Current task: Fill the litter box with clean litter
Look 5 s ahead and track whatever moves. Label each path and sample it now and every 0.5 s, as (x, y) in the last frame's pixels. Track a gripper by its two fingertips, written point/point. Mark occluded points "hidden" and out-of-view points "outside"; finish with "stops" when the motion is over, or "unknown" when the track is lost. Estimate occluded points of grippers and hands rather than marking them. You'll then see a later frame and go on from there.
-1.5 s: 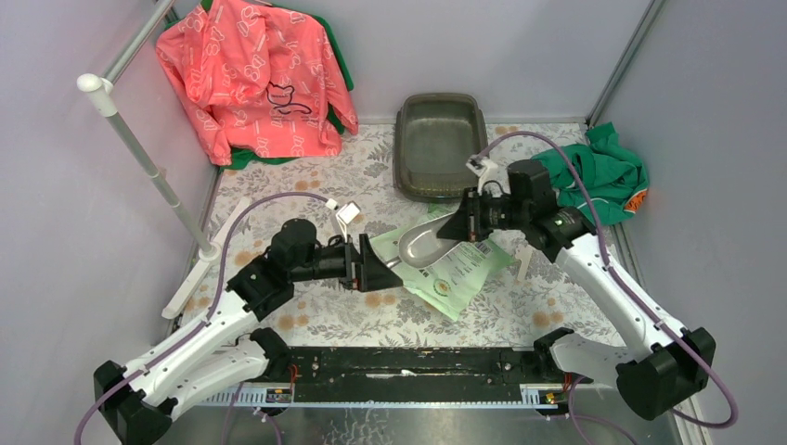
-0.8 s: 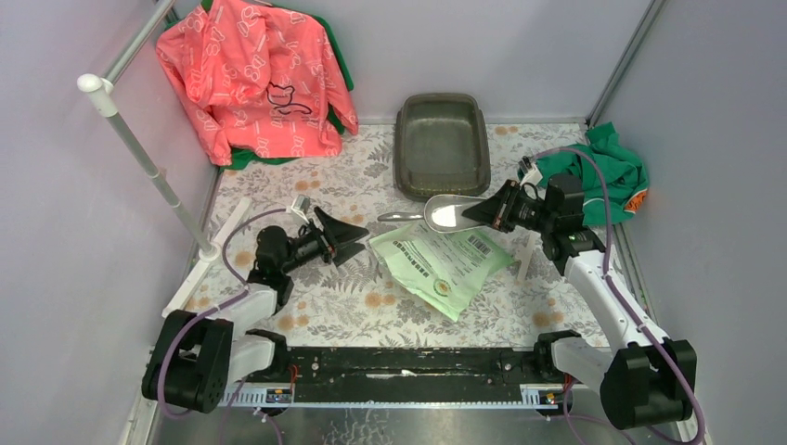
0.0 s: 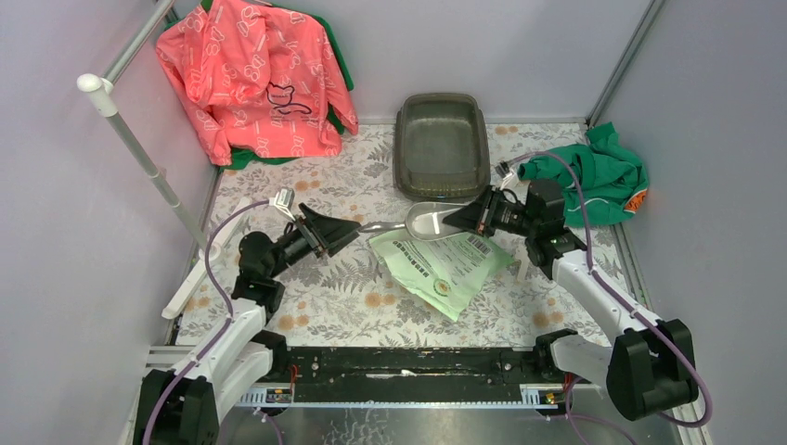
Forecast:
metal scoop: (428, 221) (417, 224) (406, 226) (398, 228) (398, 231) (391, 245) (369, 263) (360, 274) (356, 277) (360, 268) (367, 259)
robot's left gripper: (360, 232)/(361, 223) (364, 235)/(366, 226) (368, 235)/(368, 229) (369, 235)/(369, 233) (369, 237)/(369, 236) (359, 248)/(360, 247) (337, 274)/(339, 272) (324, 291)/(327, 288) (323, 288)/(327, 285) (328, 279)/(332, 275) (335, 271)/(339, 268)
robot's right gripper: (444, 220)/(444, 220) (424, 225)/(424, 225) (416, 229)/(416, 229) (415, 224)/(415, 224) (414, 226)/(418, 227) (431, 220)/(446, 223) (444, 228)/(462, 230) (445, 232)/(462, 235) (444, 234)/(462, 236) (445, 237)/(462, 240) (452, 232)/(471, 235)

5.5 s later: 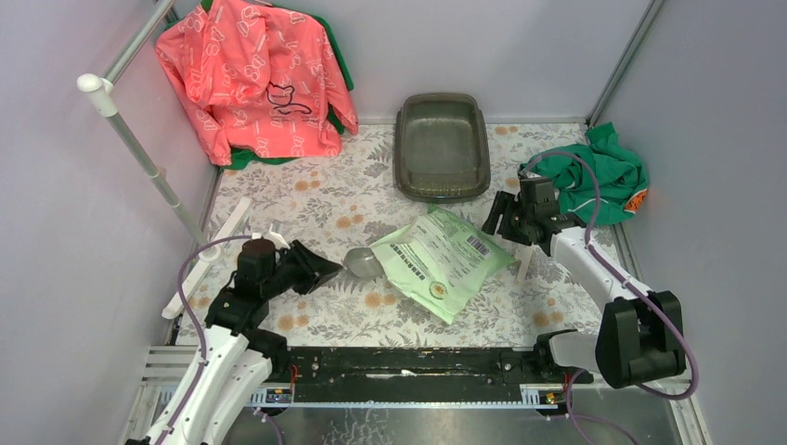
metal scoop: (371, 261) (375, 261) (386, 253) hidden hidden hidden hidden hidden hidden hidden hidden
light green litter bag: (443, 262) (441, 262) (445, 261) (445, 261) (445, 261) (446, 261) (447, 261) (450, 259) (455, 258) stops
robot's left gripper: (339, 272)/(343, 268) (341, 271)/(345, 267) (353, 263)/(357, 260) (375, 265)/(379, 262) (368, 249)/(374, 246) (381, 252)/(387, 250) (388, 253)/(394, 250) (401, 258)/(406, 256) (418, 256)/(422, 254) (428, 254)/(432, 252) (426, 266)/(429, 265)
robot's right gripper: (483, 228)/(505, 234) (496, 232)/(498, 232) (495, 232)/(497, 233) (496, 234)/(500, 235) (497, 235)/(501, 237) (499, 237)/(502, 238) (490, 240)/(506, 247) (485, 240)/(502, 247) (482, 238)/(499, 244) stops

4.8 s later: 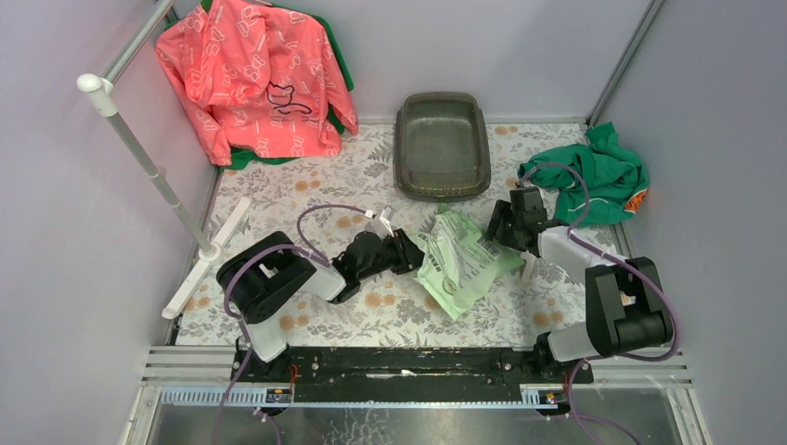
robot's left gripper: (432, 257)/(435, 256) (412, 269)/(415, 268) (394, 276)/(396, 275) (376, 280)/(378, 278) (363, 265)/(364, 263) (364, 267)/(364, 265) (374, 271)/(375, 268) (401, 270)/(402, 267) (432, 258)/(433, 255) (416, 260)/(417, 257) (391, 270)/(392, 267)
robot's right gripper: (485, 235)/(504, 241) (482, 234)/(502, 240) (482, 239)/(502, 245) (481, 240)/(501, 247) (480, 242)/(500, 248) (479, 241)/(500, 248) (484, 240)/(506, 247) (494, 234)/(517, 243) (501, 231)/(524, 241) stops

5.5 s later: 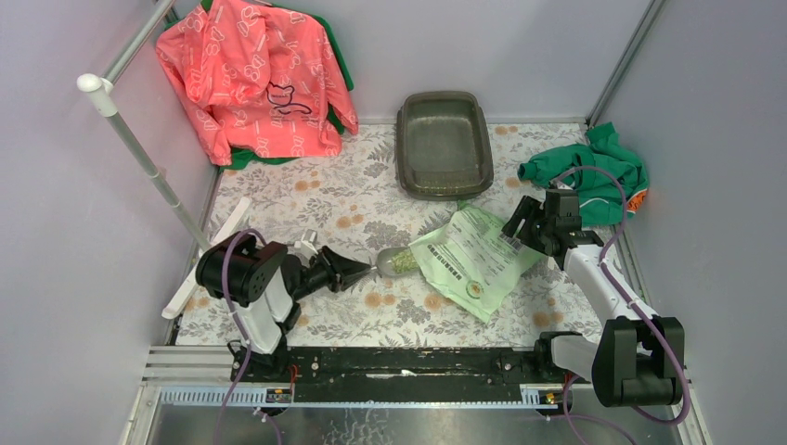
metal scoop: (403, 261) (386, 253) (373, 251) (362, 251) (358, 238) (377, 197) (407, 144) (432, 136) (433, 123) (421, 123) hidden
green litter pellets: (411, 259) (394, 251) (382, 248) (372, 246) (370, 233) (389, 192) (416, 142) (438, 135) (446, 130) (446, 140) (445, 141)
robot's left gripper: (369, 265)/(369, 262) (351, 257)/(352, 253) (340, 258)/(340, 254) (333, 260)/(333, 256) (331, 249)/(331, 245) (350, 209)/(350, 205) (380, 150)/(381, 146) (405, 138)/(409, 135) (409, 119)/(415, 118) (397, 114)/(404, 114) (415, 122)/(421, 125)

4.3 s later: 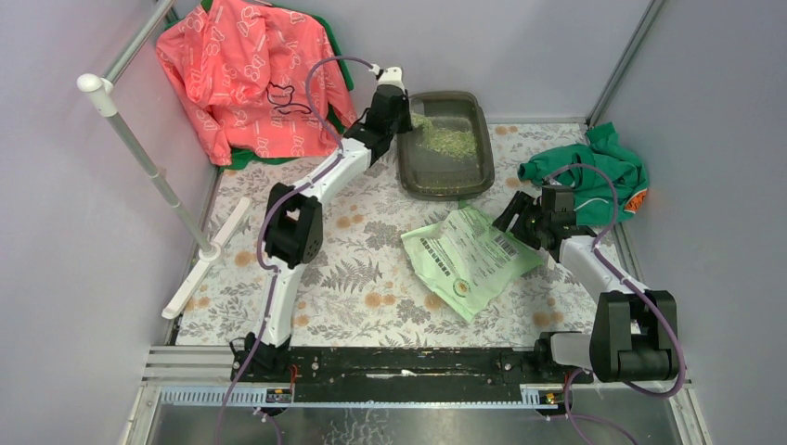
metal scoop: (421, 123) hidden hidden hidden (380, 258) (380, 257) (382, 253) hidden hidden hidden hidden
light green litter bag: (471, 259) (471, 259) (471, 259) (471, 259) (471, 259) (471, 259) (471, 259) (471, 259) (472, 259) (480, 257) (491, 254)
robot's left gripper: (395, 115)/(402, 114) (412, 119)/(418, 121) (395, 133)/(401, 135) (332, 201)/(337, 198) (348, 263)/(351, 260) (347, 267)/(351, 264) (351, 260)/(354, 257) (368, 266)/(372, 263) (384, 262)/(388, 259) (407, 251)/(411, 248) (420, 247)/(424, 245)
robot's right gripper: (494, 223)/(515, 234) (494, 224)/(515, 235) (495, 224)/(515, 235) (499, 223)/(521, 235) (500, 227)/(522, 238) (500, 227)/(522, 239) (502, 229)/(525, 241) (502, 224)/(525, 237) (501, 223)/(524, 236) (502, 222)/(524, 235) (509, 220)/(531, 234)

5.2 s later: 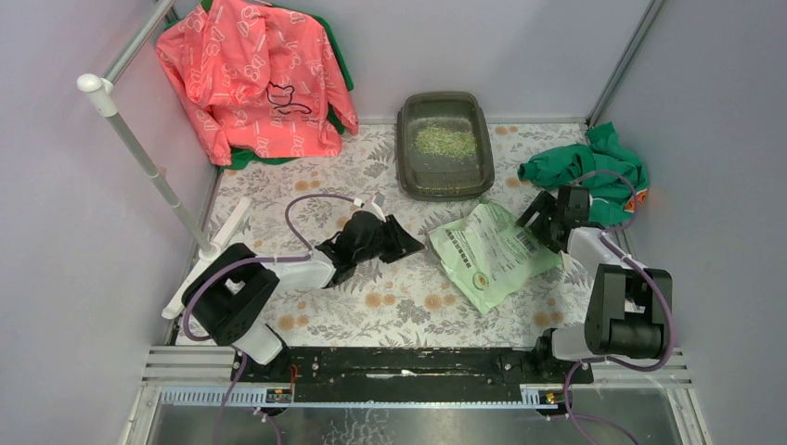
metal scoop: hidden hidden hidden hidden hidden hidden (432, 253) (424, 257) (413, 256) (408, 257) hidden
robot's left gripper: (419, 247)/(423, 245) (421, 249)/(425, 246) (418, 251)/(421, 249) (444, 254)/(448, 252) (460, 252)/(463, 250) (449, 255)/(451, 253) (415, 257)/(416, 253) (391, 265)/(392, 262) (380, 268)/(381, 265) (378, 268)/(379, 265) (409, 245)/(412, 242)

